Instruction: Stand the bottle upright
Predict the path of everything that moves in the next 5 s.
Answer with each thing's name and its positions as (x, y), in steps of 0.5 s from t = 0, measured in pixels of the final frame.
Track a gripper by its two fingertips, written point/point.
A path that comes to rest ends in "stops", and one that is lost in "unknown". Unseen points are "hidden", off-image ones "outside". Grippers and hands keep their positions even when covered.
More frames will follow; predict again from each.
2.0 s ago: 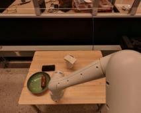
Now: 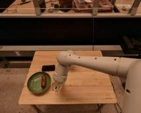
clear plastic bottle: (57, 87) (57, 86) (57, 85) (57, 84) (57, 83) (57, 82) (57, 81) (58, 82) (58, 82) (58, 83) (58, 83)
robot's right gripper: (56, 91)/(51, 89) (59, 91)/(52, 89) (58, 91)/(52, 88) (60, 89)/(54, 86) (61, 88)/(55, 85) (59, 89)/(53, 86) (54, 83)/(53, 83) (52, 83)/(51, 82) (55, 85)/(50, 81) (55, 86)/(50, 81) (55, 87)/(50, 82)

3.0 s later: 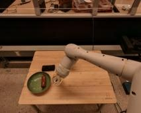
clear plastic bottle: (57, 81) (58, 82) (58, 82) (58, 83) (58, 83) (59, 84) (59, 84) (59, 84) (59, 83) (60, 83) (60, 83)
robot's right gripper: (54, 83)/(53, 83) (52, 83)/(51, 82) (55, 85)/(50, 81) (55, 86)/(50, 81) (55, 87)/(50, 82) (55, 87)/(49, 82) (57, 88)/(50, 82) (56, 82)/(55, 80) (56, 79)/(55, 78) (57, 81)/(54, 78) (58, 82)/(54, 77)

